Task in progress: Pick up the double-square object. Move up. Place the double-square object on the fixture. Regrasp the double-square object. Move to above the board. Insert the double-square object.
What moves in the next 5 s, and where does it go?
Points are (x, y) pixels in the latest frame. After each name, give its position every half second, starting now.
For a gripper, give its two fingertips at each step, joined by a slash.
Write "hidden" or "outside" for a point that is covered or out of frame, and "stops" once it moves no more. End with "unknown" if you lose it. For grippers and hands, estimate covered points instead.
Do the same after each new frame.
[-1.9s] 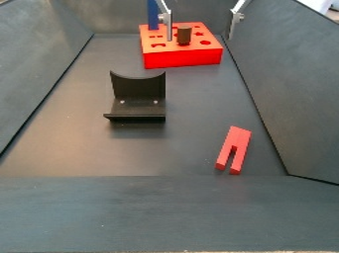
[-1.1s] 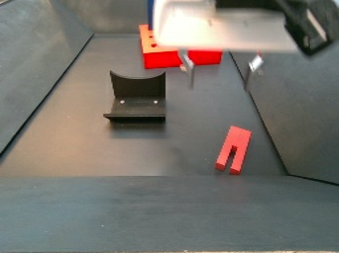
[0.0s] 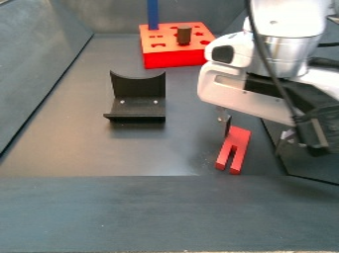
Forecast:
red double-square object: (234, 149) (227, 147) (224, 145) (225, 141) (226, 134) (229, 119) (234, 101) (230, 73) (224, 45) (209, 24) (186, 12)
gripper: (227, 136)/(272, 151) (211, 132)/(250, 150) (222, 135)/(239, 143) (223, 131)/(240, 138) (223, 125)/(240, 133) (227, 109)/(246, 117) (230, 91)/(251, 99) (238, 65)/(261, 72) (227, 37)/(251, 42) (197, 14)/(217, 17) (175, 6)/(195, 8)

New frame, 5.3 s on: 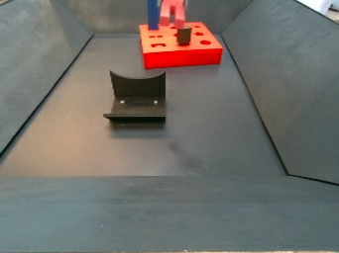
red double-square object: (173, 10) (158, 23) (143, 31) (137, 37) (138, 67) (137, 83) (136, 91) stops
gripper: (163, 5)/(182, 7) (148, 22)/(168, 25) (133, 23)/(154, 24) (125, 25)/(146, 26) (128, 58)/(146, 58) (128, 83)/(145, 83) (117, 85)/(154, 85) (111, 60)/(152, 61) (107, 33)/(152, 33) (111, 6)/(154, 5) (110, 9)/(154, 6)

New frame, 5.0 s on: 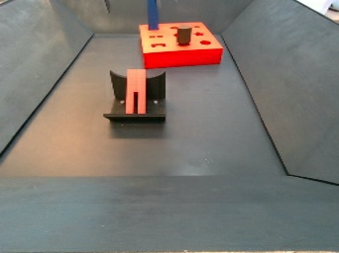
red double-square object: (136, 91) (136, 91) (136, 91) (136, 91) (136, 91) (136, 91) (136, 91) (137, 91) (142, 83) (149, 60) (156, 31)
gripper: (110, 9)/(154, 6) (111, 11)/(155, 6) (111, 10)/(156, 7) (110, 8)/(158, 6) (110, 6)/(158, 3) (116, 35)/(160, 31) (119, 64)/(160, 61) (121, 84)/(159, 81) (133, 79)/(151, 77) (141, 53)/(159, 50) (146, 22)/(166, 19)

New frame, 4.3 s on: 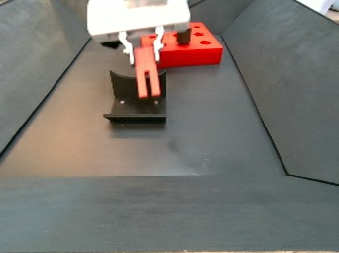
red double-square object: (147, 71) (154, 42) (160, 14) (166, 0) hidden hidden hidden hidden hidden hidden (150, 3)
gripper: (138, 65)/(156, 63) (144, 36)/(163, 33) (148, 0)/outside outside outside outside outside outside outside outside outside

